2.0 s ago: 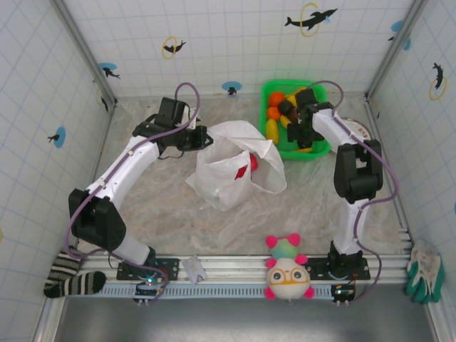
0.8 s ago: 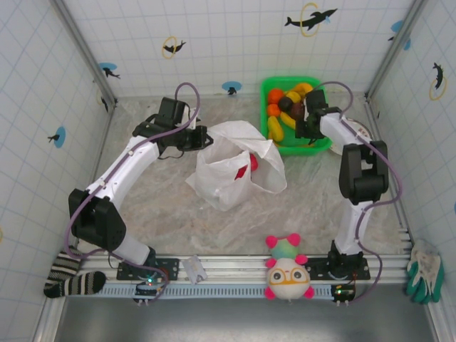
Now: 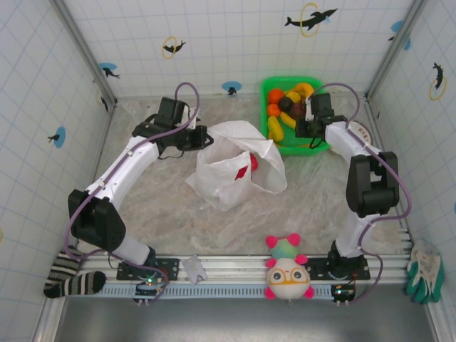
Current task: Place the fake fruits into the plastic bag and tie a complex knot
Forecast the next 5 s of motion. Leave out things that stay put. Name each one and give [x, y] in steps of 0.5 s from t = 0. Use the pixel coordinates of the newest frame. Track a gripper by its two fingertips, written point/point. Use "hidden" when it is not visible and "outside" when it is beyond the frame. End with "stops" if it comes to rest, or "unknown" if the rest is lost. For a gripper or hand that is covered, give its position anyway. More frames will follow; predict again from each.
robot's right gripper: [296, 129]/[310, 129] [296, 128]/[309, 129] [295, 126]/[309, 126] [296, 126]/[309, 126] [291, 121]/[308, 121] [280, 104]/[297, 102] [276, 100]/[294, 99] [275, 102]/[292, 99] [272, 109]/[288, 106] [277, 104]/[289, 103] [277, 102]/[289, 101]

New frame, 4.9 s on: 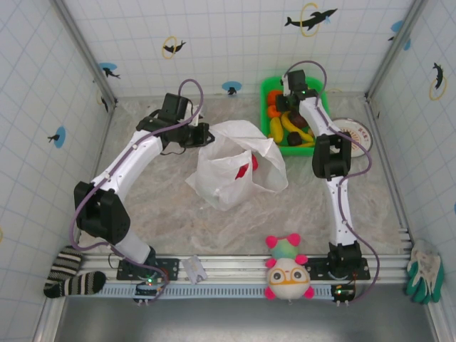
dark brown round fruit: [286, 104] [294, 108] [303, 113] [308, 123] [294, 153] [269, 168] [258, 170] [254, 171] [255, 173] [257, 175] [258, 176]
robot's right gripper: [277, 104]/[289, 103] [283, 93]/[296, 92] [290, 104]/[304, 104] [300, 122]/[315, 122] [281, 159]/[293, 154] [257, 174]/[268, 170] [241, 166]/[256, 162] [251, 162]/[267, 157] [260, 180]/[276, 173] [241, 202]/[258, 187] [254, 199]/[272, 183]

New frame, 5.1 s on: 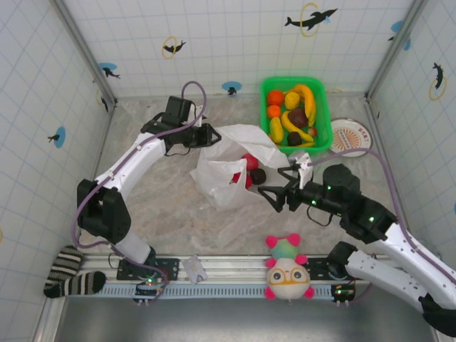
robot's left gripper: [216, 139]/[220, 138] [213, 139]/[221, 138] [211, 138]/[217, 137] [205, 135]/[206, 135] stops
robot's right gripper: [259, 189]/[277, 172] [292, 137]/[318, 134] [294, 122]/[317, 127] [271, 101]/[292, 104] [269, 106]/[285, 109] [268, 110]/[283, 111] [271, 117]/[286, 117] [271, 114]/[288, 114] [272, 117]/[287, 116] [271, 123]/[286, 123] [270, 116]/[285, 115]

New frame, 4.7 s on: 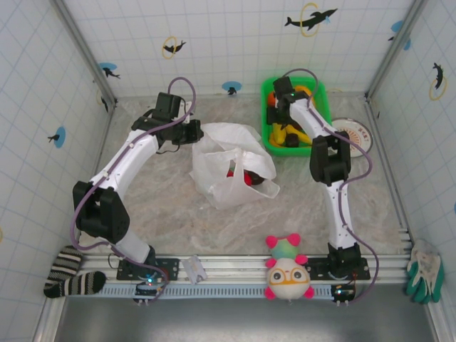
small orange: hidden hidden hidden hidden hidden hidden [301, 153] [266, 193] [260, 176] [253, 171] hidden
robot's right gripper: [270, 120]/[285, 120] [271, 115]/[286, 114] [270, 113]/[285, 112] [272, 114]/[283, 113] [276, 101]/[288, 100] [284, 104]/[298, 103] [289, 154]/[304, 150] [257, 197]/[269, 191] [254, 179]/[267, 175] [245, 171]/[263, 166] [249, 176]/[266, 170]

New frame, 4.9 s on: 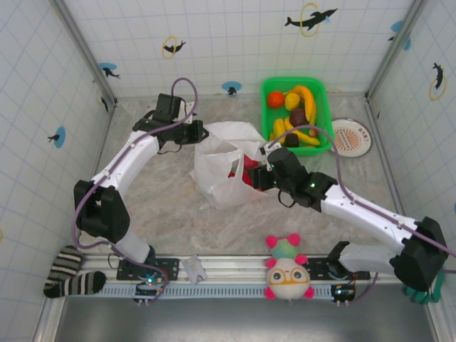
dark red fruit: [299, 118] [299, 118] [299, 118] [299, 118] hidden hidden hidden [295, 115] [294, 111] [293, 108] [288, 116]
robot's right gripper: [249, 172]/[267, 166] [255, 198]/[267, 191] [286, 151]/[303, 150] [287, 126]/[307, 129] [281, 118]/[302, 124] [283, 116]/[304, 123] [287, 109]/[306, 115] [285, 112]/[305, 118] [287, 115]/[302, 119] [288, 100]/[304, 103] [283, 128]/[302, 127]

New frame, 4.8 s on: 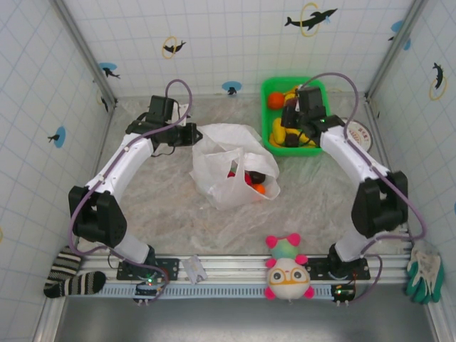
white plastic bag: [233, 166] [233, 166] [233, 165] [234, 165] [234, 165] [235, 166] [235, 167] [234, 167] [238, 160] [241, 153] [242, 148]
small orange: [258, 190] [258, 190] [257, 191] [257, 191] hidden hidden hidden [256, 187] [260, 180] [262, 173] [259, 170]
dark red fruit: [292, 106] [281, 130] [269, 153] [260, 173] [260, 179] [260, 186] [260, 192] [265, 194] [273, 173] [277, 155] [274, 152]
robot's left gripper: [200, 137]/[202, 137] [201, 135]/[203, 135] [202, 136]/[204, 136] [204, 136]/[205, 136] [205, 138]/[207, 138] [205, 138]/[207, 138] [205, 137]/[207, 137] [205, 136]/[207, 136] [205, 136]/[207, 136] [182, 105]/[198, 104] [182, 129]/[201, 145]
robot's right gripper: [284, 113]/[302, 115] [275, 160]/[292, 153] [252, 195]/[267, 187] [252, 180]/[268, 173] [230, 185]/[248, 174] [236, 177]/[259, 165] [257, 187]/[274, 168] [243, 175]/[253, 151] [235, 160]/[235, 160] [234, 128]/[234, 128] [229, 117]/[230, 116]

